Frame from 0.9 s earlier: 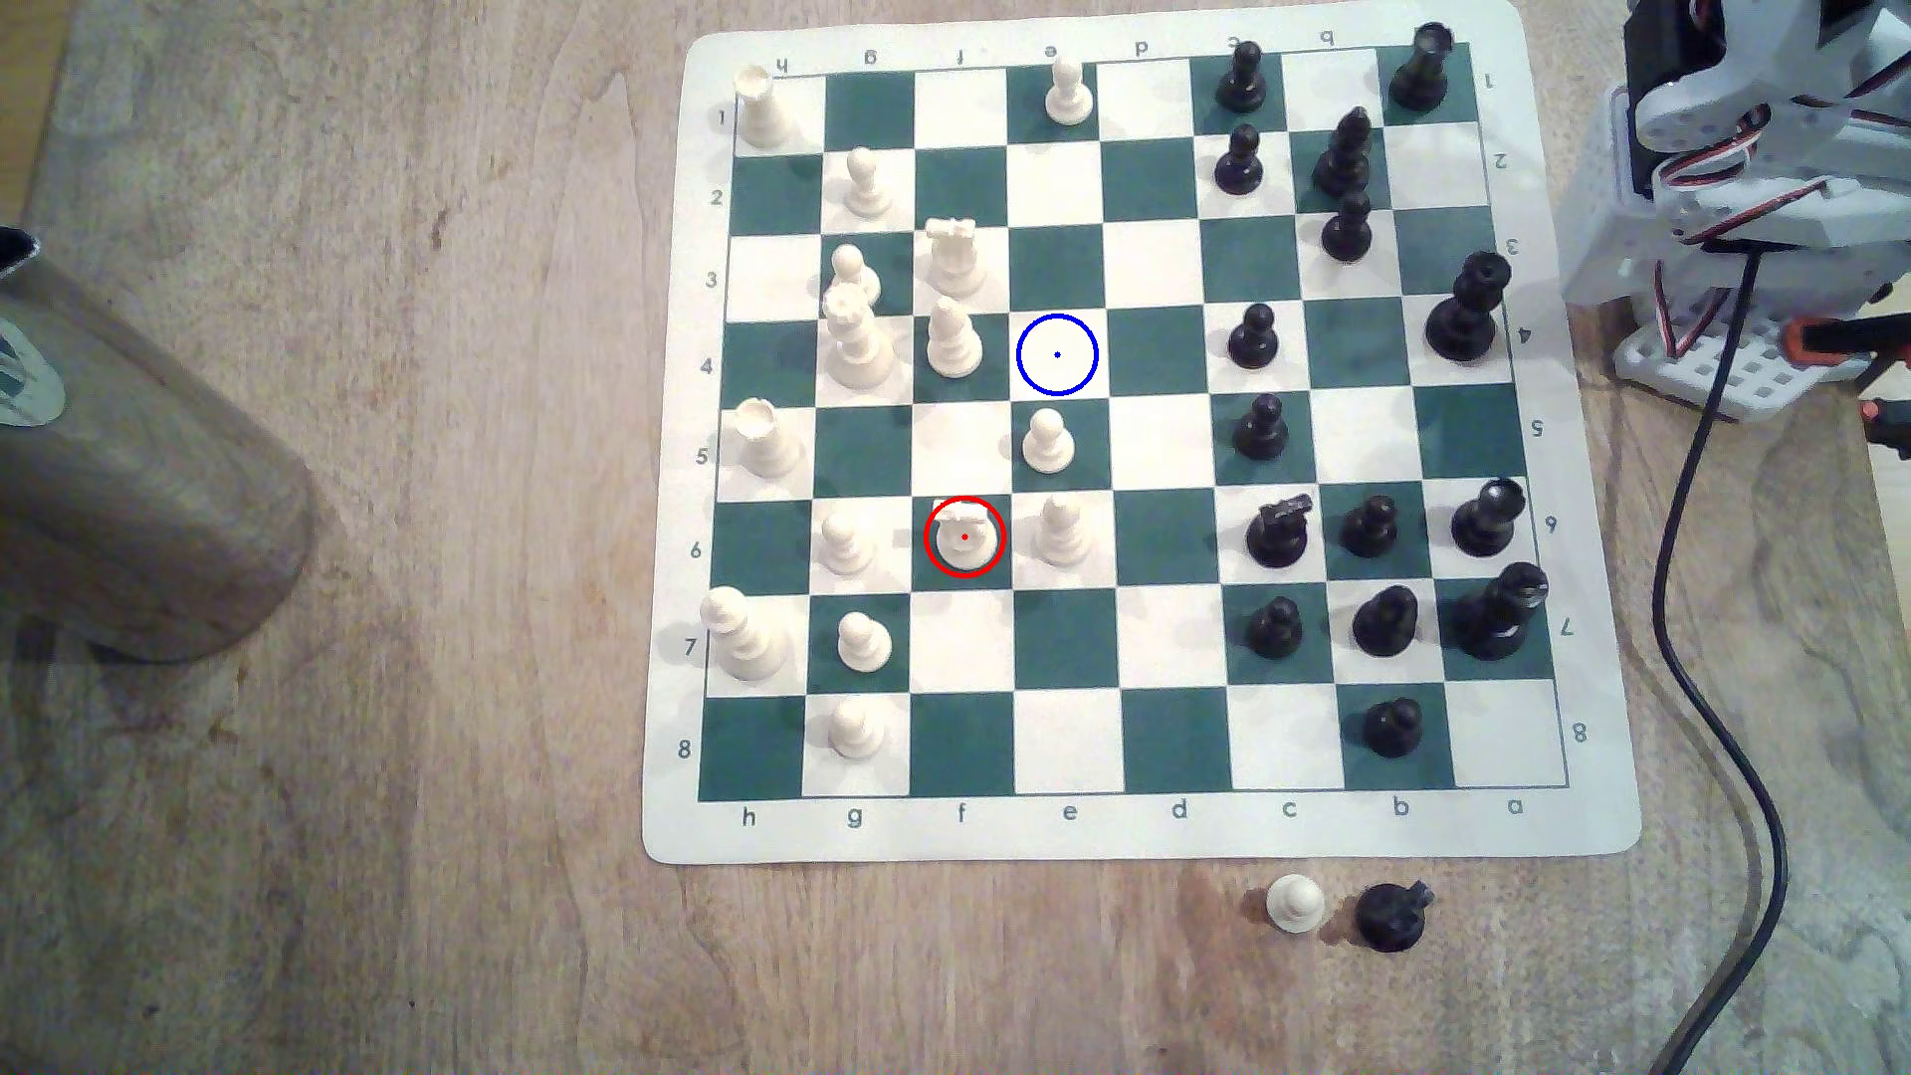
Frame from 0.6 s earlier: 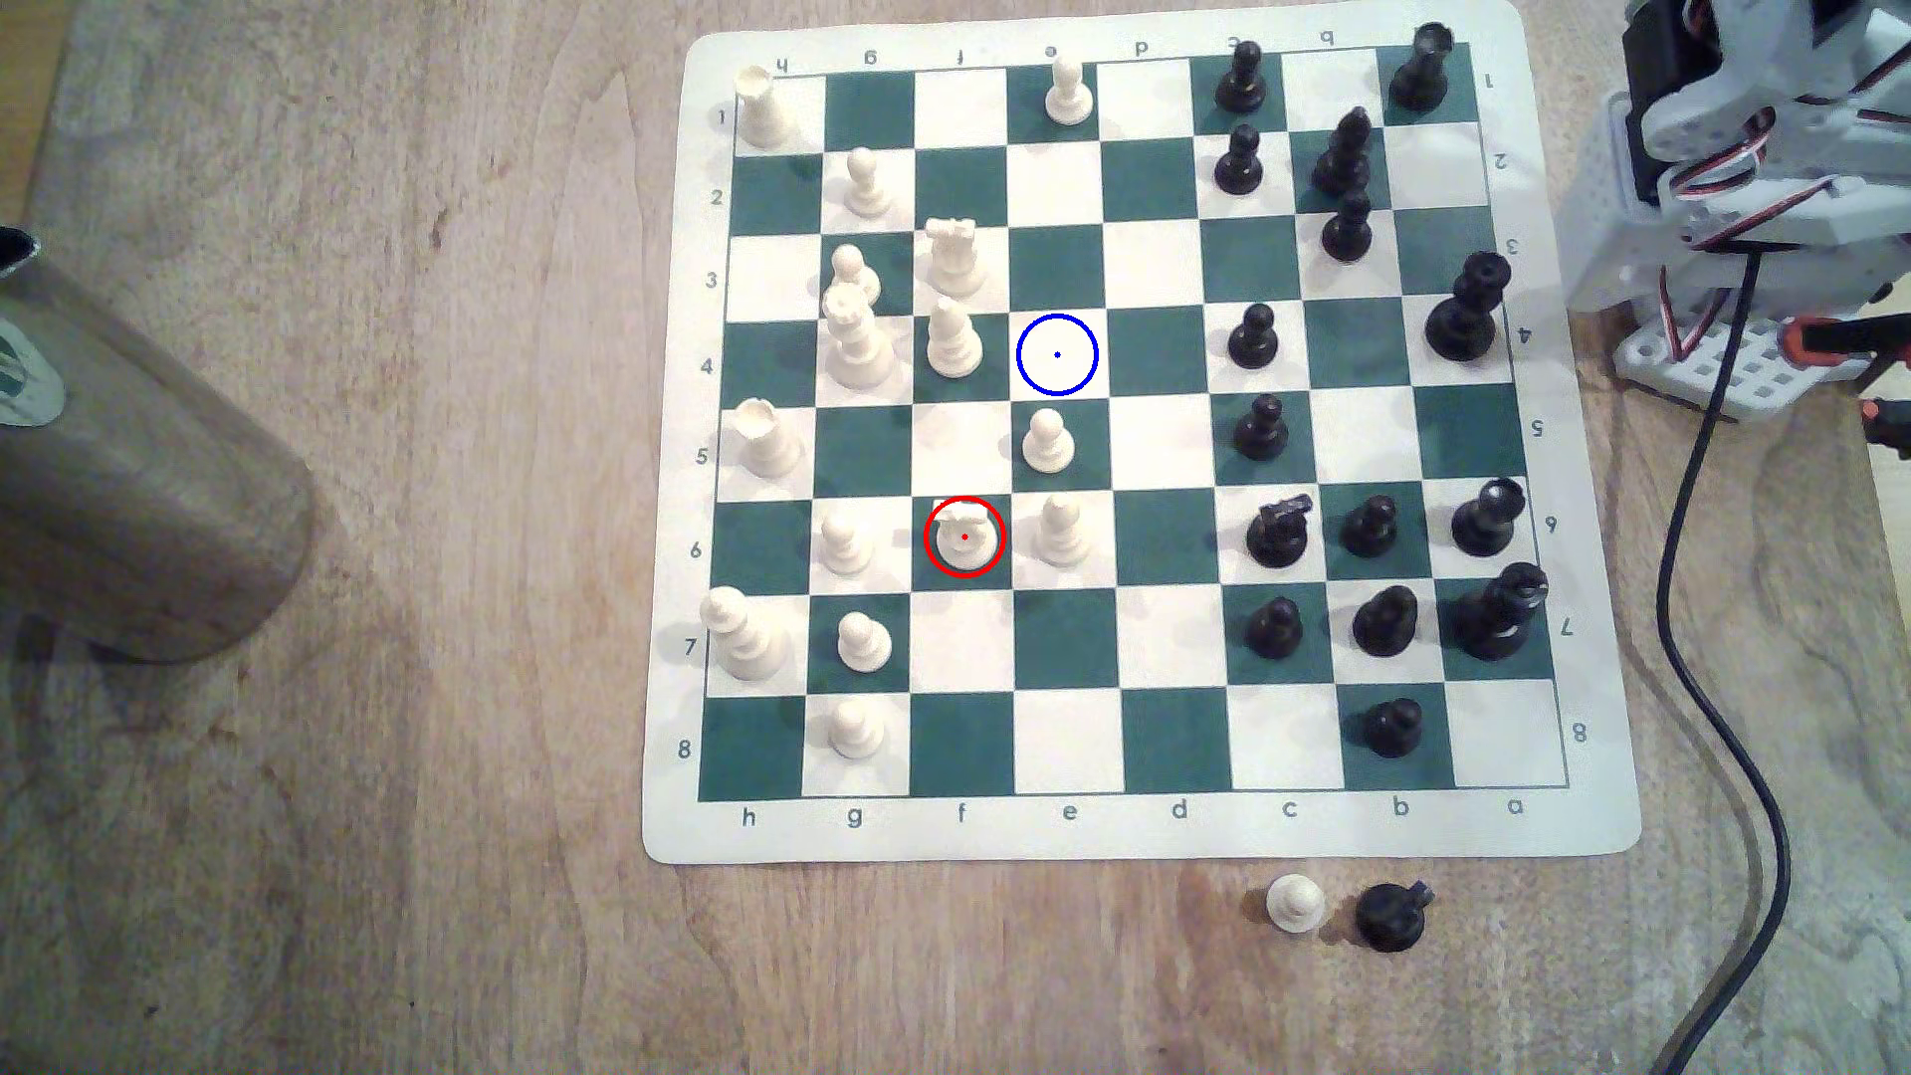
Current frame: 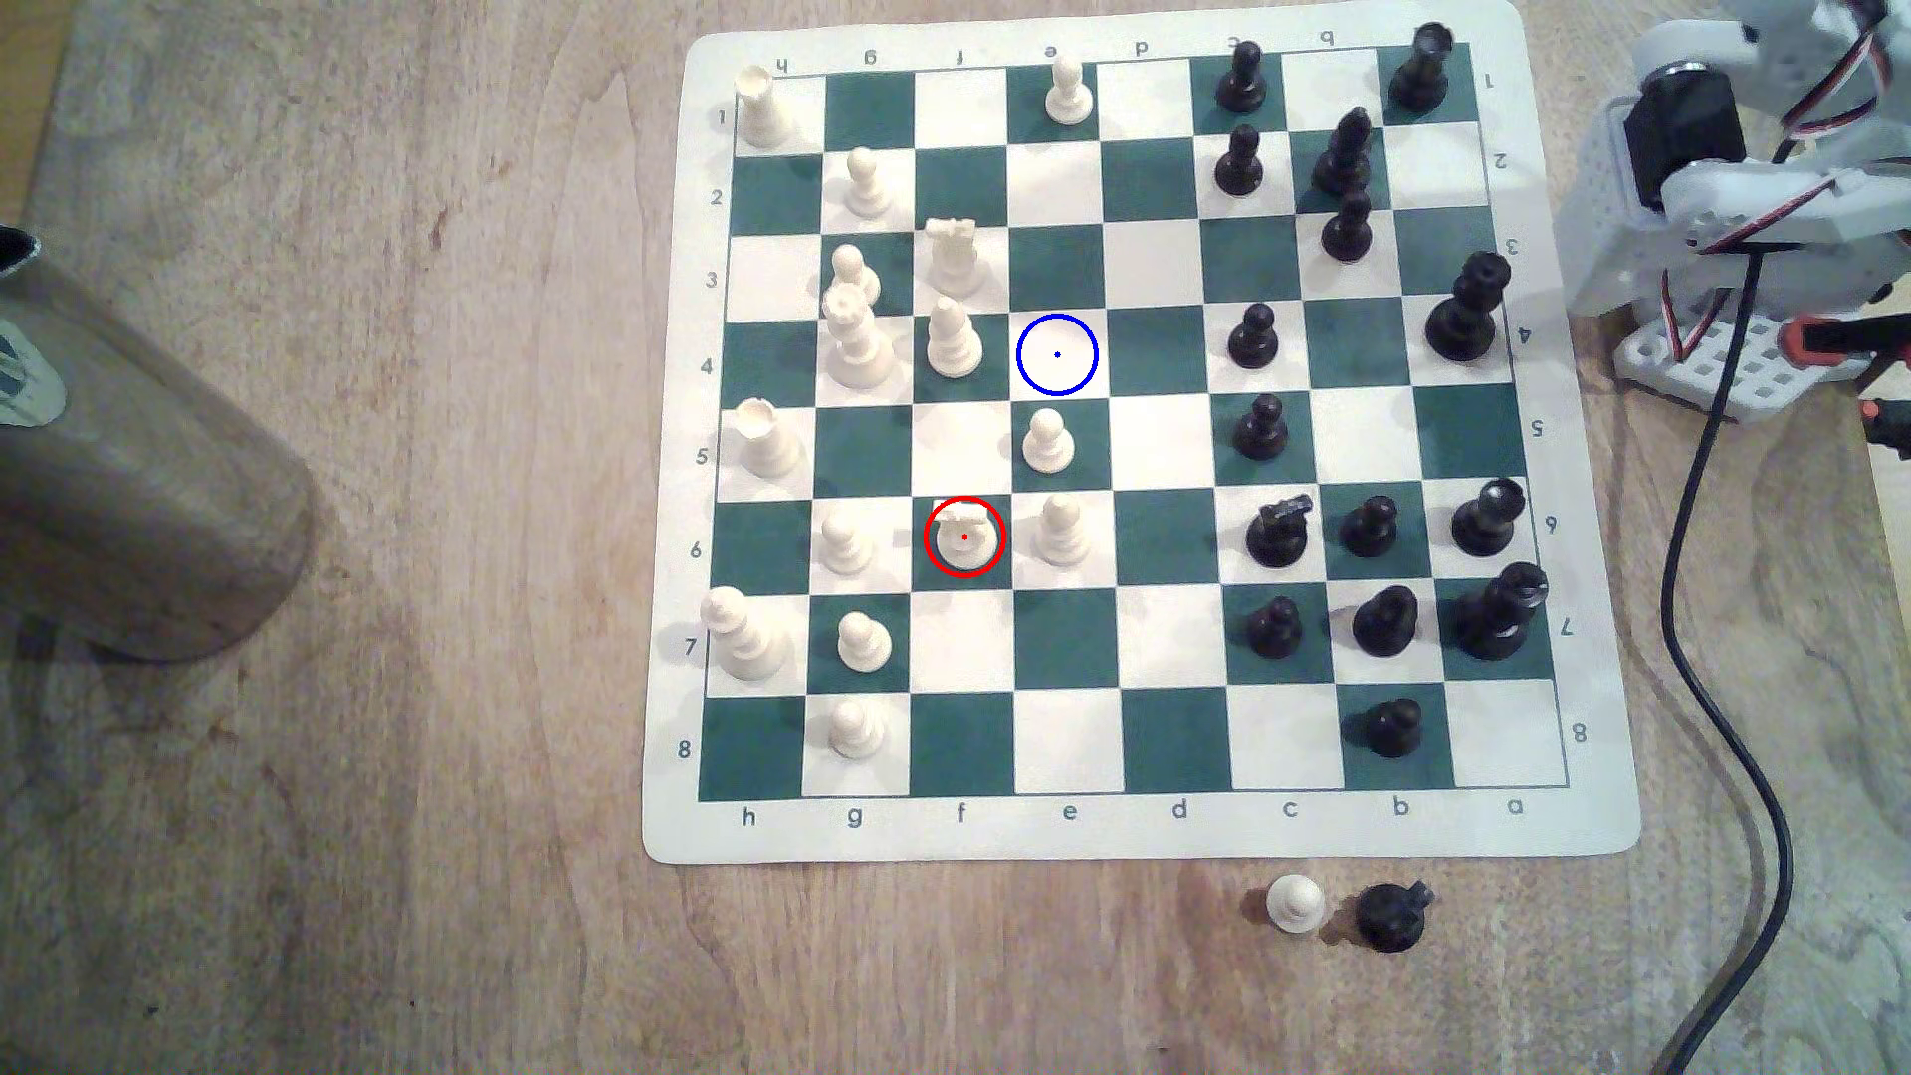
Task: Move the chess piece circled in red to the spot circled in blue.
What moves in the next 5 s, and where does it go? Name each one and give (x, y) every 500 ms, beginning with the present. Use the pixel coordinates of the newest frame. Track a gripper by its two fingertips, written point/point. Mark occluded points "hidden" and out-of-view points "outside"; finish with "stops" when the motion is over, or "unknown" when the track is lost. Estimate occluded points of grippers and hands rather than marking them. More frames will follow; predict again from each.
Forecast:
white knight chess piece: (964, 534) (964, 534) (964, 534) (964, 534) (964, 534) (964, 534) (964, 534) (964, 534) (964, 534) (964, 508) (984, 388)
gripper: outside outside (1183, 177)/(1199, 212) (1012, 390)/(1028, 429) (949, 492)/(960, 529) (943, 515)/(953, 552) (951, 517)/(959, 554) (934, 521)/(939, 546) (945, 531)/(950, 553) (946, 524)/(948, 531) (993, 353)/(995, 362)

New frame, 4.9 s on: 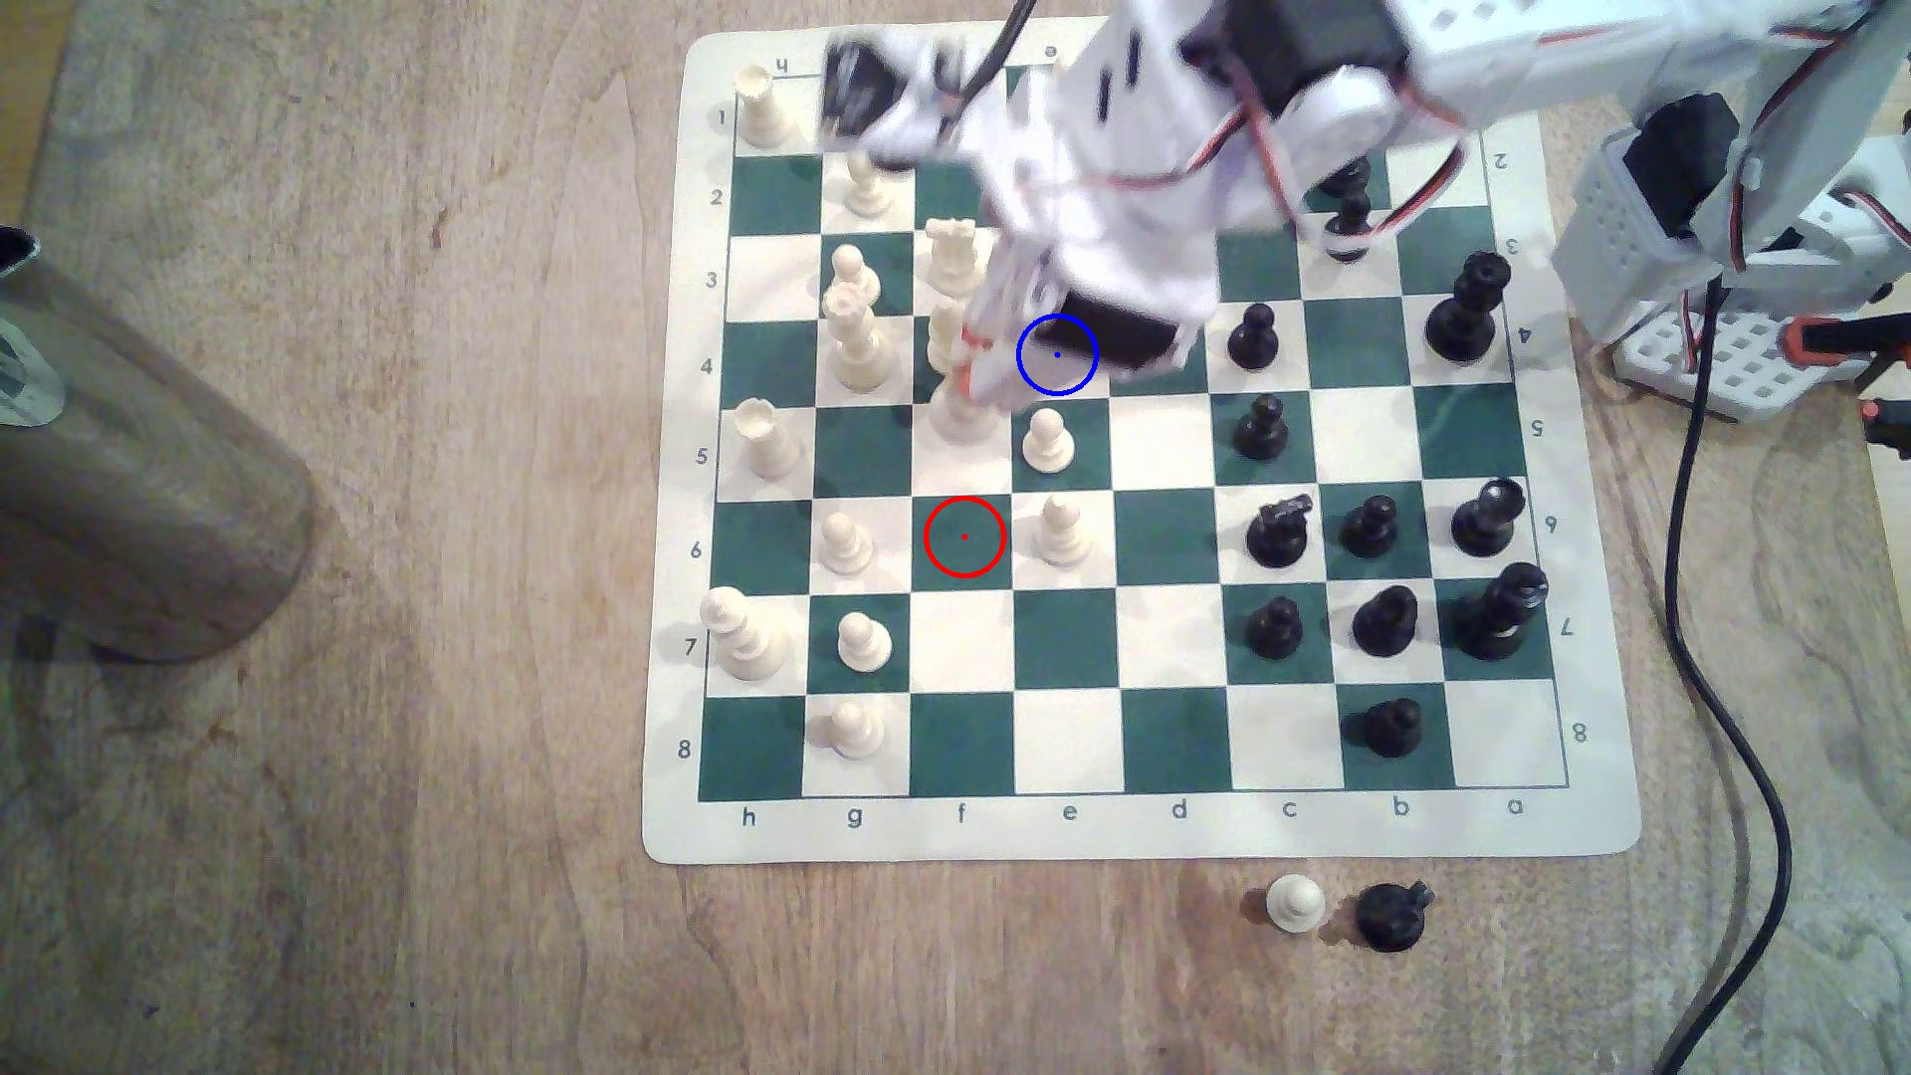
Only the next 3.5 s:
white knight chess piece: (964, 403) (1060, 326) (1054, 337) (1057, 344) stops
gripper: (958, 380)/(960, 388) (1050, 288)/(1051, 296) (1036, 298)/(1036, 305) (1040, 315)/(1041, 322) (1050, 333)/(1050, 340) (1041, 326)/(1042, 333) (1042, 332)/(1044, 355) (1058, 333)/(1061, 371)

